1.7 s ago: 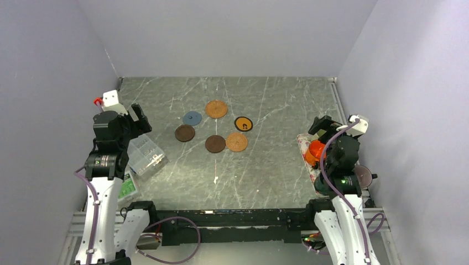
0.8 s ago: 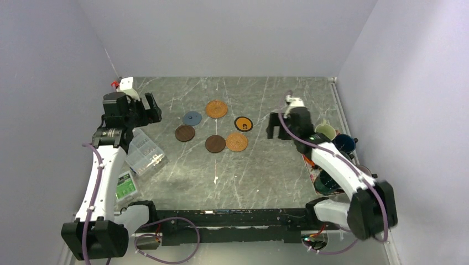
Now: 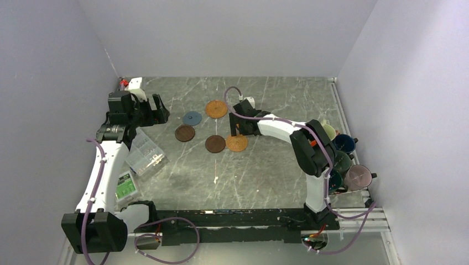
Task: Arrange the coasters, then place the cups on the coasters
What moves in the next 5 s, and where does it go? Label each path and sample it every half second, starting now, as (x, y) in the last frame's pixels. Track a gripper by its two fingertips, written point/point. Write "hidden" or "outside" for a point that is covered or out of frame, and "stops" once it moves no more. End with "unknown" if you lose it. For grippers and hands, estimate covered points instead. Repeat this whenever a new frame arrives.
orange coaster with black rim: (243, 124) hidden hidden (245, 121) (245, 121) (246, 121) (248, 120) (262, 120) (271, 119) stops
robot's right gripper: (235, 133)/(254, 131) (234, 130)/(253, 129) (235, 126)/(254, 126) (237, 125)/(256, 125) (236, 121)/(254, 121) (237, 122)/(256, 122) (240, 121)/(258, 122) (252, 117)/(269, 120) (263, 116)/(281, 120) (250, 113)/(270, 113) (224, 131)/(238, 128)

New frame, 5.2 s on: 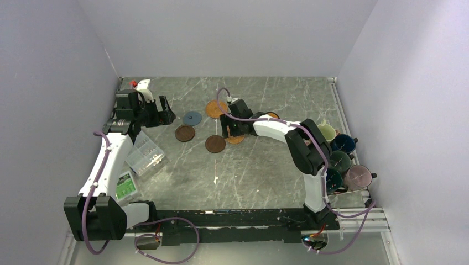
tan woven coaster: (234, 134) (237, 136) (256, 138) (270, 139) (273, 137) (273, 135) (274, 134) (274, 135) (274, 135) (274, 135) hidden
robot's right gripper: (223, 135)/(237, 133) (223, 135)/(237, 133) (246, 138)/(261, 139) (259, 135)/(274, 137) (262, 132)/(277, 134) (262, 130)/(277, 133) (262, 129)/(277, 131) (253, 127)/(271, 128) (219, 122)/(235, 119) (206, 116)/(219, 114) (199, 113)/(212, 111)

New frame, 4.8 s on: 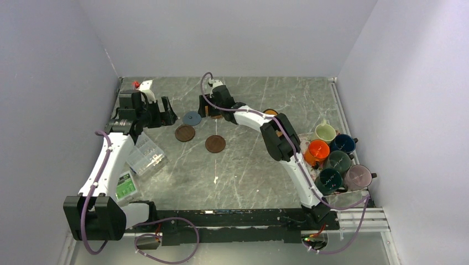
tan woven coaster: (216, 110) (227, 122) (237, 131) (244, 135) (248, 136) stops
dark wooden coaster: (215, 143) (215, 143) (215, 143) (215, 143) (215, 143) (215, 143) (215, 143) (215, 143) (215, 143) (217, 145) (226, 149)
robot's right gripper: (199, 113)/(212, 110) (209, 122)/(222, 121) (220, 134)/(233, 134) (228, 136)/(242, 137) (233, 137)/(248, 137) (235, 137)/(250, 137) (232, 136)/(248, 134) (209, 136)/(225, 130) (201, 147)/(216, 139) (203, 151)/(219, 143) (213, 156)/(230, 150)

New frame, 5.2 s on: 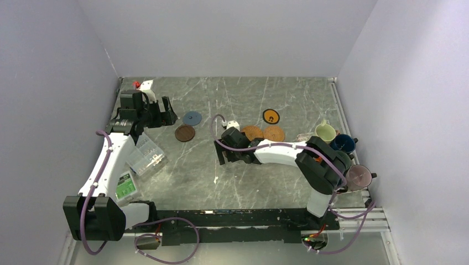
dark wooden coaster: (232, 152) (241, 156) (248, 155) stops
dark wooden coaster: (185, 133) (185, 133) (185, 133) (185, 133) (185, 133) (185, 133) (185, 133) (187, 134) (203, 141) (221, 151) (228, 156)
robot's right gripper: (220, 159)/(237, 153) (229, 163)/(247, 157) (236, 161)/(254, 156) (239, 161)/(257, 156) (233, 156)/(252, 151) (200, 137)/(217, 131) (178, 138)/(192, 132) (174, 141)/(188, 134) (192, 151)/(206, 144) (208, 161)/(223, 155) (216, 165)/(231, 158)

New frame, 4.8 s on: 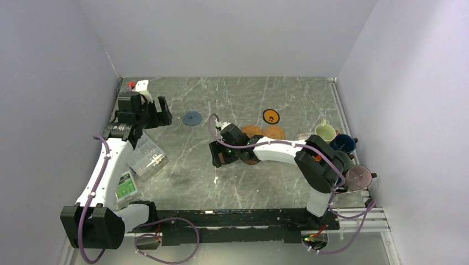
blue round coaster: (192, 118) (192, 118) (192, 118) (192, 118) (192, 118) (192, 118) (192, 118) (192, 118) (192, 118) (191, 120) (189, 132)
robot's left gripper: (151, 118)/(171, 116) (151, 118)/(171, 116) (151, 118)/(171, 116) (156, 119)/(176, 117) (178, 118)/(197, 118) (183, 119)/(201, 119) (181, 115)/(198, 117) (182, 111)/(198, 112) (182, 110)/(198, 111) (184, 112)/(198, 114) (184, 126)/(198, 128)
robot's right gripper: (214, 164)/(229, 157) (219, 166)/(235, 160) (218, 167)/(234, 160) (213, 155)/(230, 148) (247, 138)/(265, 135) (253, 137)/(269, 135) (252, 137)/(267, 136) stops

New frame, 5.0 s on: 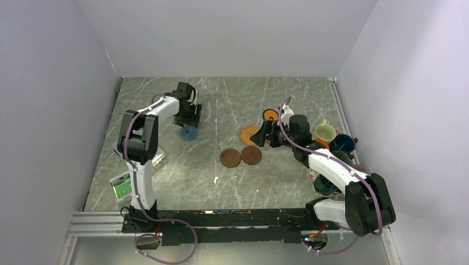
blue round coaster: (188, 132) (198, 146) (204, 149) (204, 150) (205, 150) (205, 150) (205, 150) (205, 150) (205, 151) (203, 155) (204, 171)
robot's left gripper: (184, 127)/(198, 129) (190, 145)/(204, 146) (196, 156)/(210, 157) (193, 151)/(212, 154) (195, 137)/(211, 141) (195, 140)/(209, 143) (196, 140)/(210, 142) (197, 137)/(210, 140) (199, 139)/(211, 142) (200, 148)/(212, 150) (201, 163)/(214, 165)

